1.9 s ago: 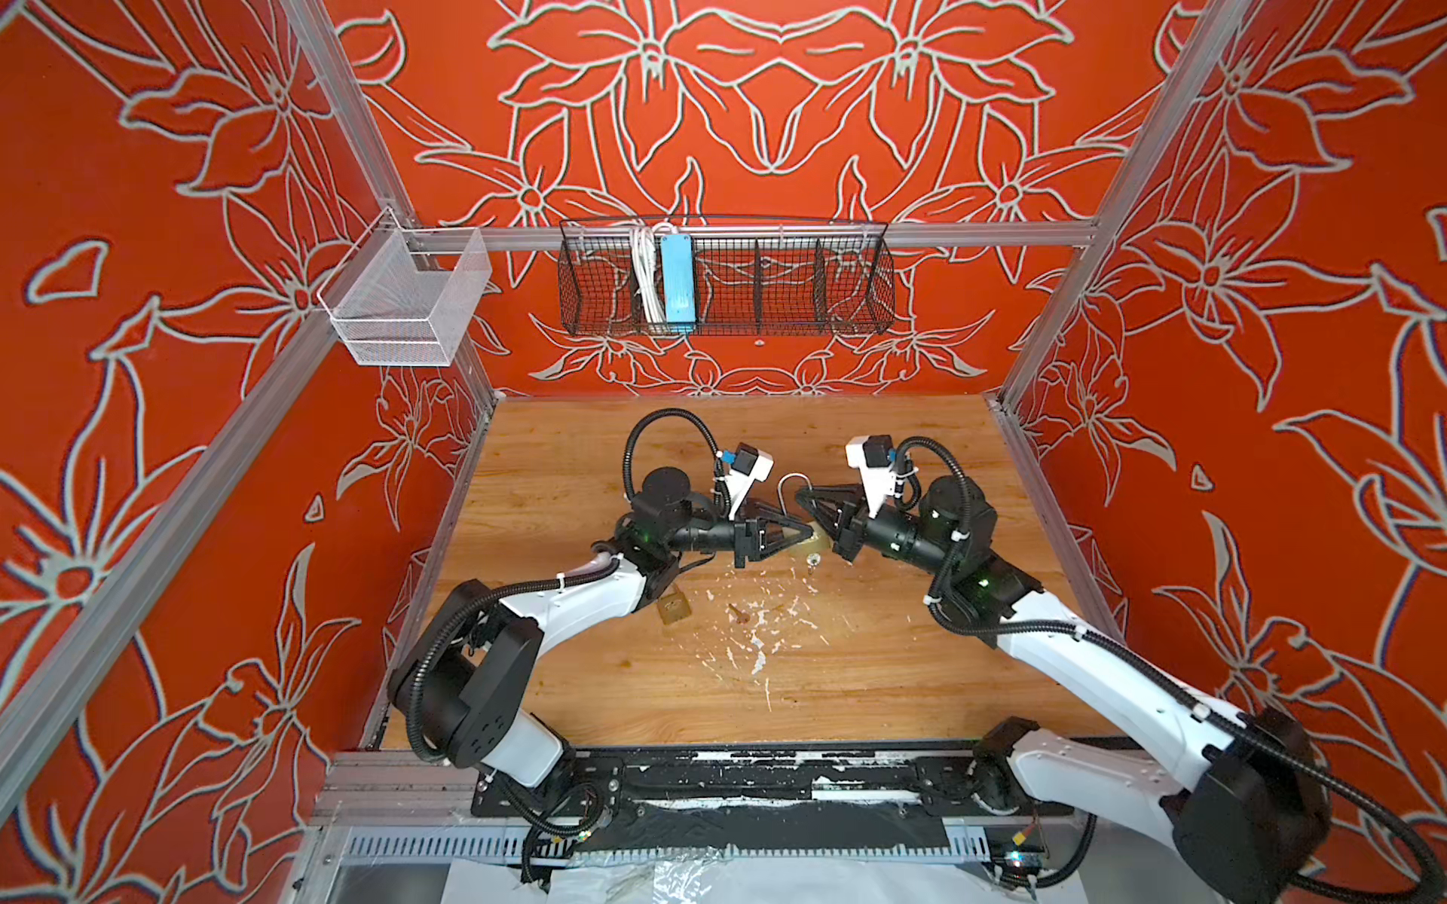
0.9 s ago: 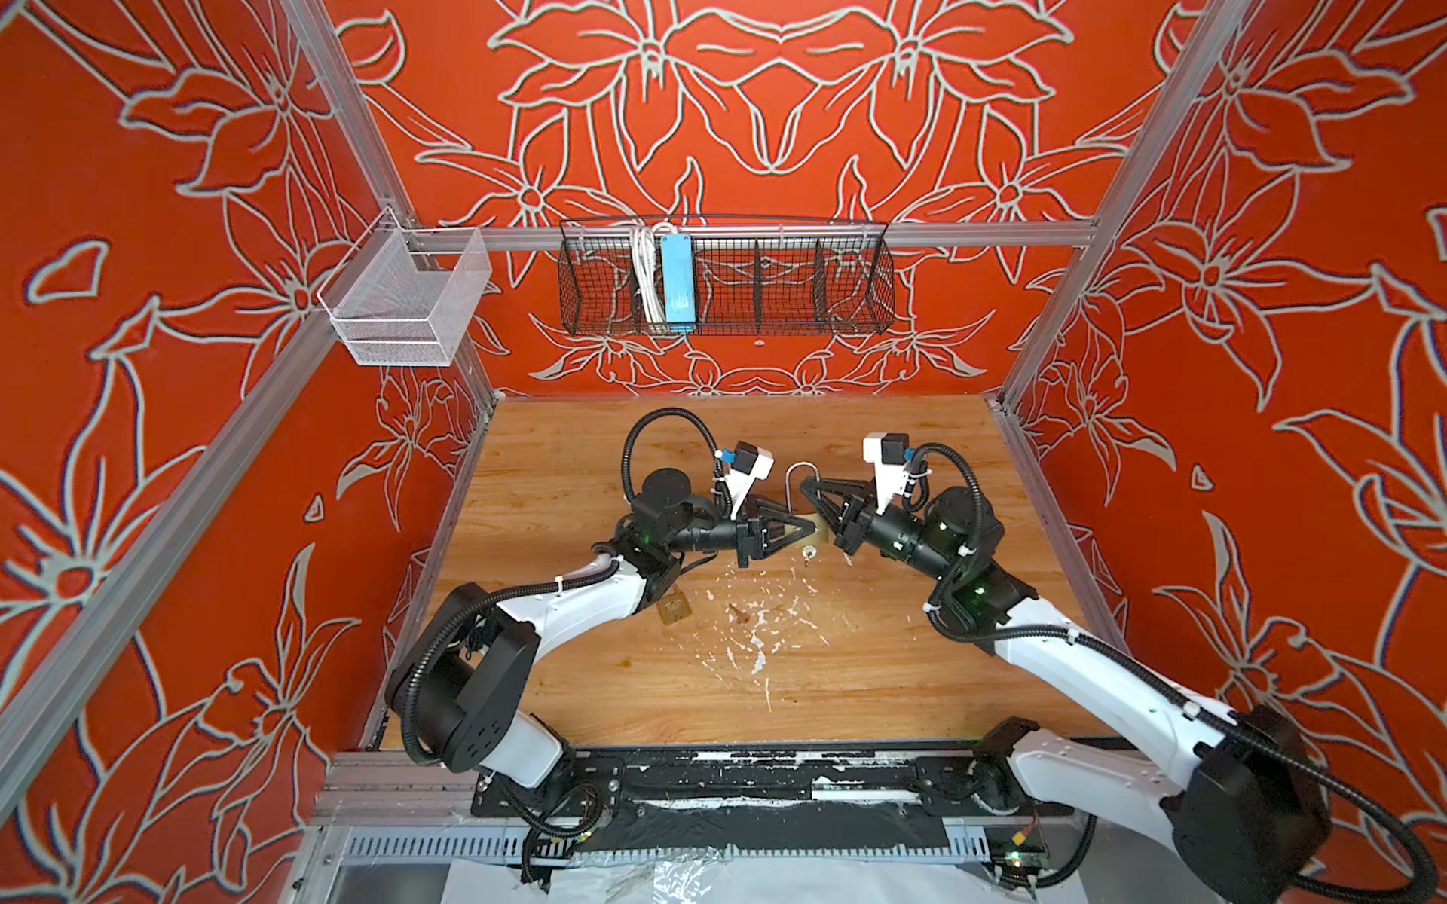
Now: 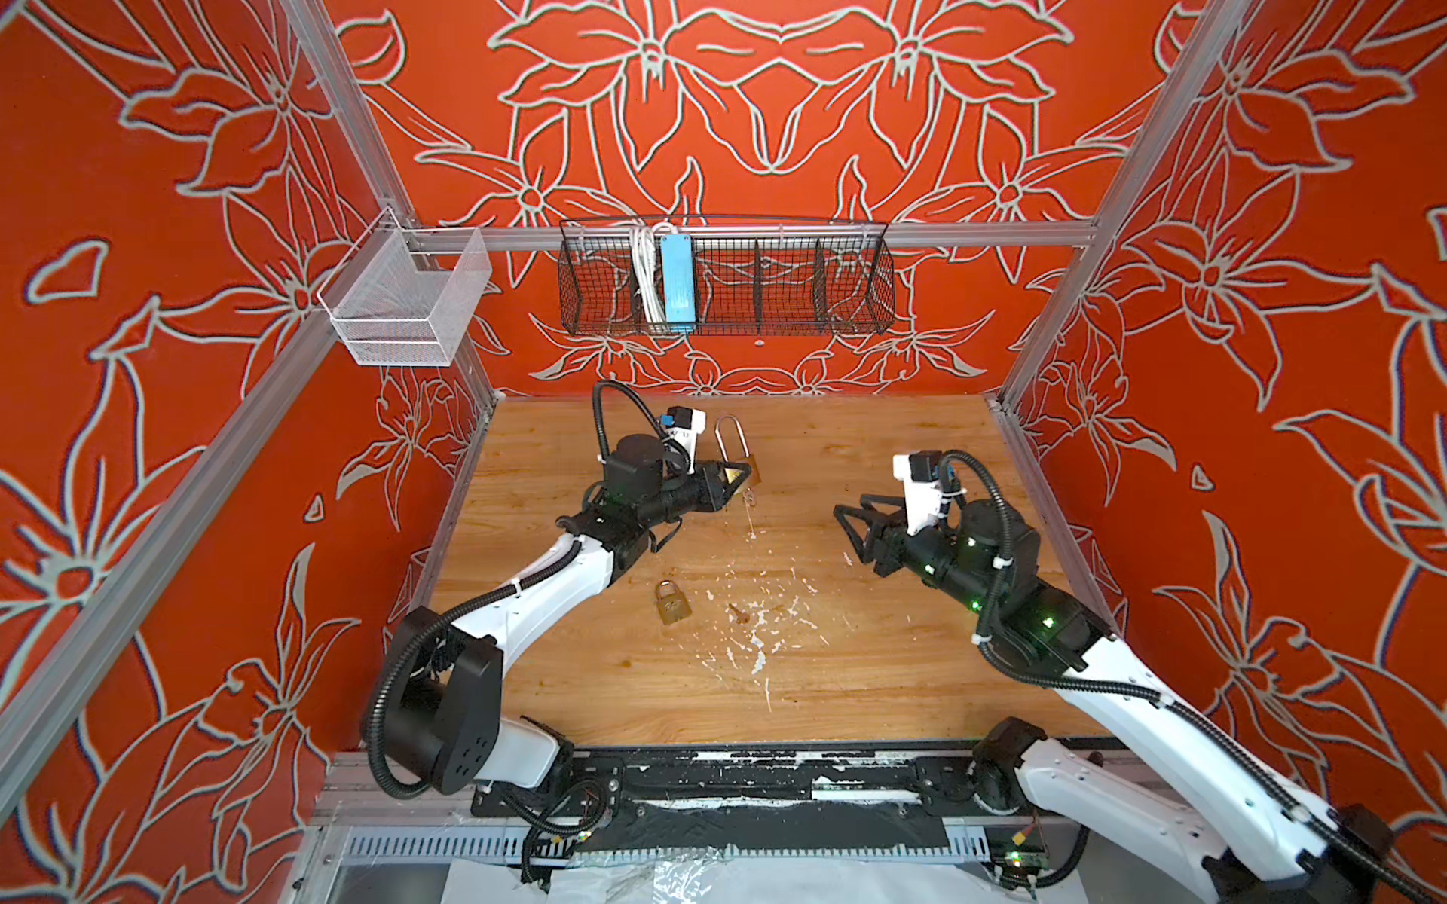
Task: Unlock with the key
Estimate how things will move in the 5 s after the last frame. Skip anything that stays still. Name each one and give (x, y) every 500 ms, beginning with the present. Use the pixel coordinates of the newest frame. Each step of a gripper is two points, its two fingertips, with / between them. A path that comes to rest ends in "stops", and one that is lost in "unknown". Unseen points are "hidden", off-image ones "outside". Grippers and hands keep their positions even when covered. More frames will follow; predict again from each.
long-shackle brass padlock: (737, 459) (718, 470) (715, 475) (717, 475) (717, 474) (718, 473) (720, 471) (730, 462) (748, 470) (766, 479) (771, 481)
silver key with ring: (748, 497) (736, 506) (732, 511) (733, 511) (735, 510) (736, 509) (738, 507) (741, 498) (752, 512) (763, 527) (766, 531)
robot's left gripper: (744, 470)/(749, 469) (722, 490)/(729, 487) (729, 494)/(734, 490) (730, 493)/(736, 490) (731, 492)/(737, 488) (731, 491)/(736, 487) (729, 491)/(735, 488) (732, 479)/(737, 476) (774, 498)/(778, 500) stops
robot's right gripper: (835, 509)/(859, 500) (769, 537)/(796, 522) (740, 527)/(761, 516) (729, 516)/(745, 509) (735, 520)/(746, 514) (737, 519)/(744, 515) (739, 518)/(741, 518) (780, 503)/(803, 497) (800, 461)/(815, 459) (797, 449)/(808, 447) (789, 441)/(797, 440)

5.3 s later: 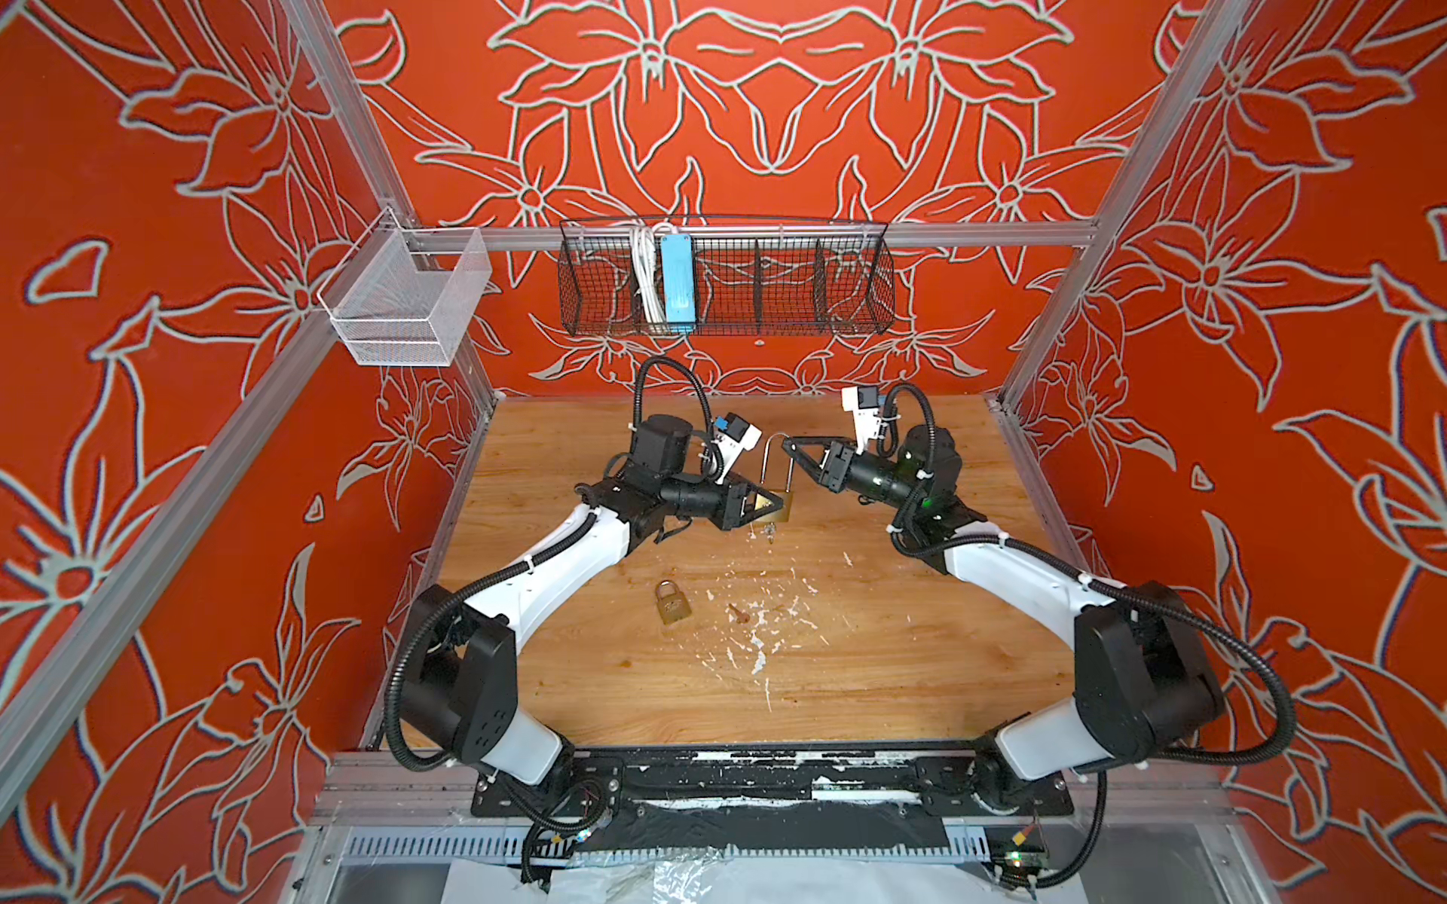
long-shackle brass padlock: (771, 481) (771, 484) (773, 484) (775, 481) (780, 479) (784, 476) (790, 478) (796, 485) (802, 492) stops
robot's left gripper: (776, 500)/(780, 503) (774, 500)/(778, 503) (776, 501)/(784, 506) (779, 499)/(789, 504) (781, 496)/(790, 501) (784, 497)/(789, 499) (782, 500)/(786, 502) (788, 509)/(791, 511) (796, 514)/(797, 516) stops
robot's right gripper: (785, 442)/(789, 441) (778, 445)/(779, 445) (785, 445)/(786, 445) (789, 443)/(790, 443) (793, 439)/(795, 439) (799, 433)/(801, 433) (802, 440)/(816, 442) (830, 456)/(844, 459) (820, 467)/(827, 465) (805, 460)/(808, 456) (800, 452)/(809, 451)

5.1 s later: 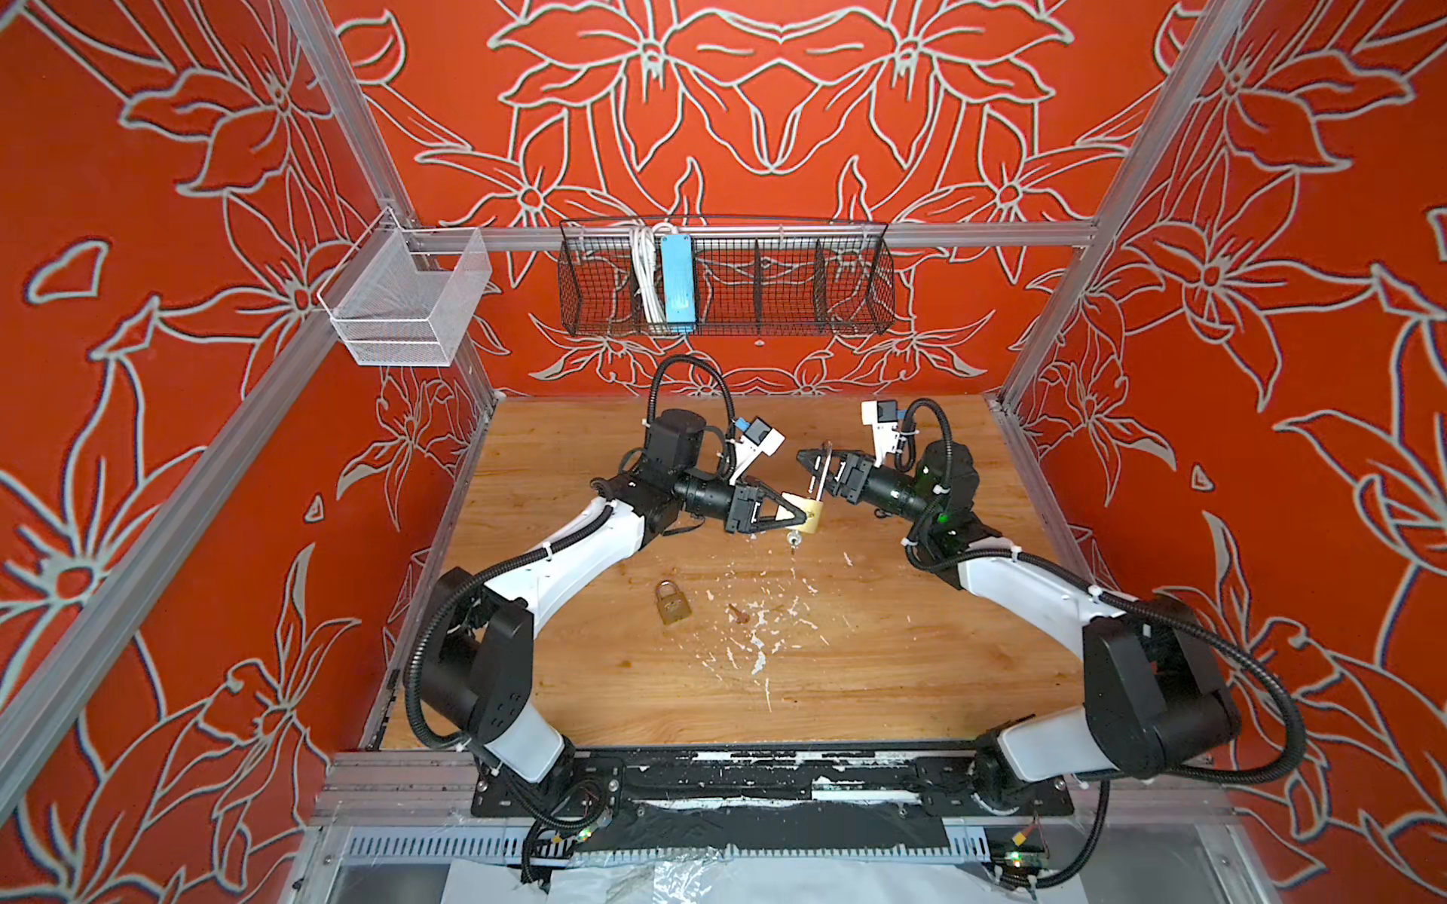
long-shackle brass padlock: (809, 497) (809, 508) (805, 497) (775, 488) (759, 505) (767, 476) stops
silver key with ring: (794, 540) (791, 547) (785, 538) (760, 529) (748, 538) (761, 509) stops
robot's left gripper: (802, 516)/(803, 518) (801, 525)/(803, 527) (791, 512)/(794, 515) (764, 505)/(769, 507) (744, 525)/(750, 526) (767, 486)/(772, 484) (765, 491)/(769, 489) (736, 489)/(753, 484) (672, 516)/(698, 509) (649, 613)/(671, 601) (645, 625)/(667, 612)
robot's right gripper: (801, 453)/(810, 453) (807, 466)/(823, 468) (820, 469)/(839, 471) (832, 494)/(855, 494) (841, 547)/(864, 545) (843, 561)/(866, 557) (851, 576)/(875, 571) (848, 577)/(873, 574) (827, 597)/(850, 595) (743, 620)/(760, 607) (743, 627)/(756, 614)

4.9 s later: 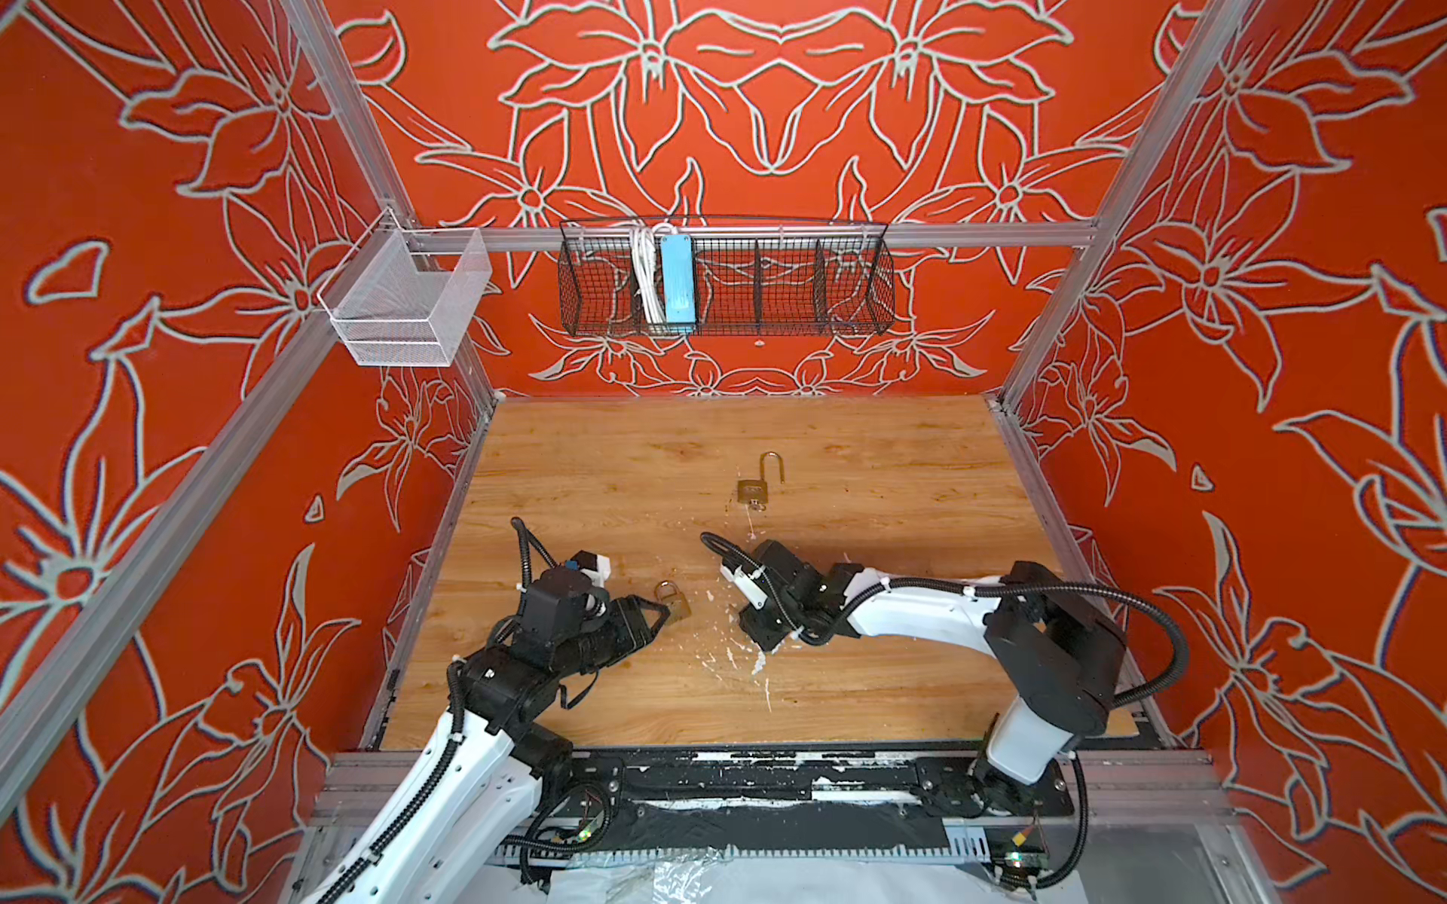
robot's left gripper: (645, 625)/(667, 612) (643, 625)/(666, 611) (640, 628)/(662, 614) (652, 629)/(673, 613) (650, 620)/(671, 604) (645, 622)/(666, 607) (645, 623)/(666, 607) (657, 627)/(677, 611) (693, 613)/(707, 594) (705, 609)/(719, 588) (723, 608)/(738, 580)

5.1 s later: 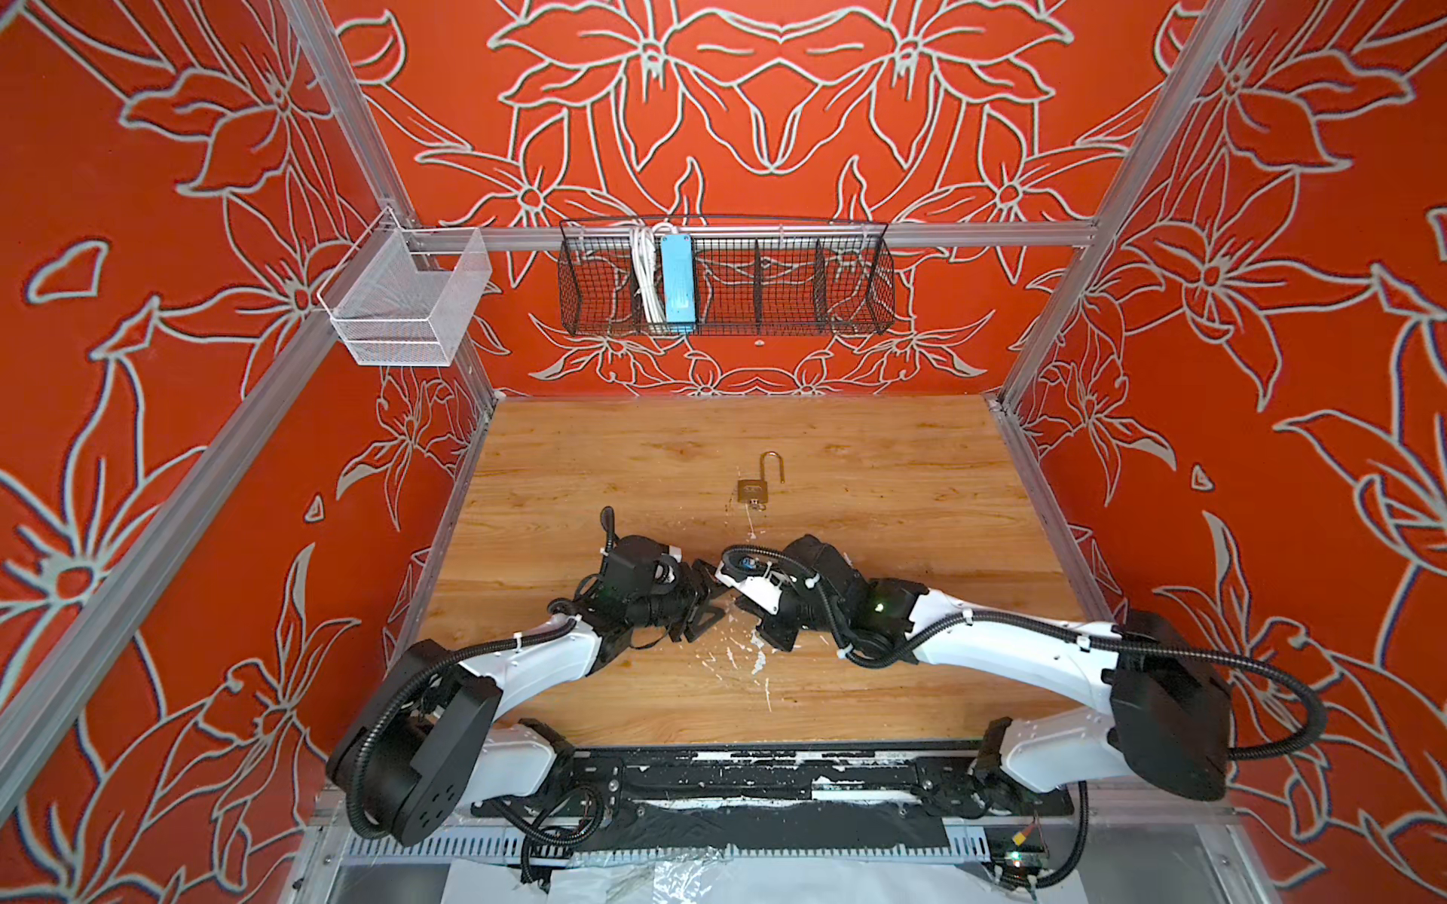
robot's left gripper: (725, 612)/(740, 582) (741, 602)/(751, 568) (740, 585)/(744, 564) (732, 580)/(735, 567) (692, 581)/(707, 560) (632, 629)/(653, 605) stops
robot's right gripper: (737, 605)/(738, 604) (738, 597)/(738, 597) (740, 601)/(741, 600) (741, 602)/(741, 601) (732, 622)/(747, 600) (719, 623)/(730, 607) (724, 629)/(728, 612) (719, 627)/(721, 612) stops

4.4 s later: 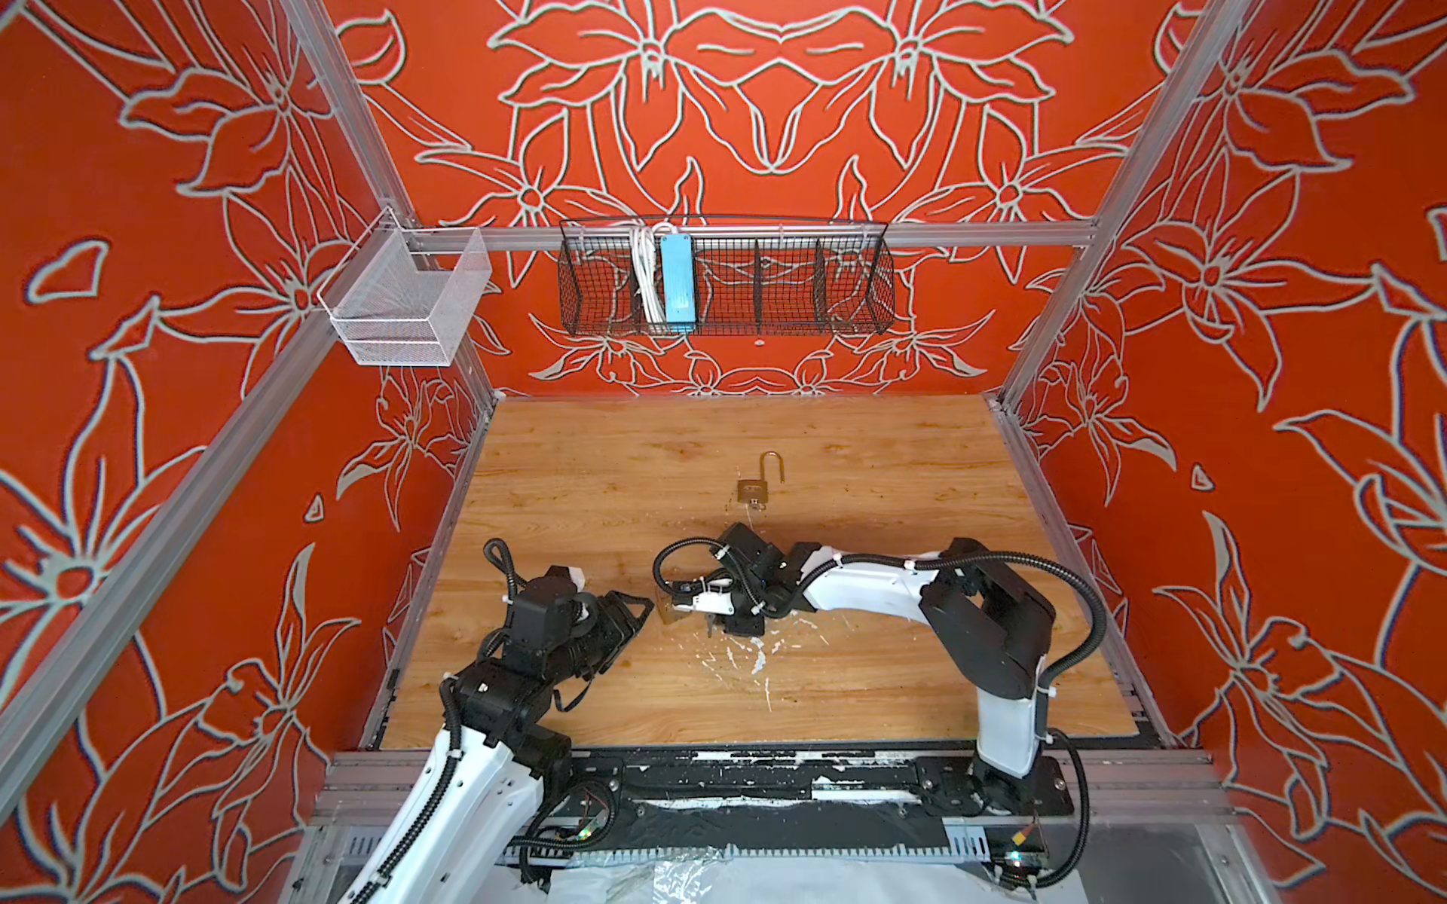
robot's left gripper: (630, 629)/(650, 604) (631, 628)/(651, 603) (634, 633)/(653, 608) (664, 628)/(678, 600) (694, 590)/(703, 556) (728, 567)/(741, 539) (747, 577)/(761, 552) (742, 591)/(760, 562) (745, 588)/(761, 556) (750, 580)/(763, 550) (744, 590)/(759, 563)
robot's right gripper: (716, 624)/(716, 610) (715, 622)/(715, 621) (721, 618)/(721, 618) (741, 593)/(741, 592) (749, 575)/(749, 575) (748, 588)/(749, 588) (750, 591)/(751, 591) (748, 584)/(749, 583) (741, 587)/(741, 586) (737, 595)/(737, 595) (744, 586)/(745, 586)

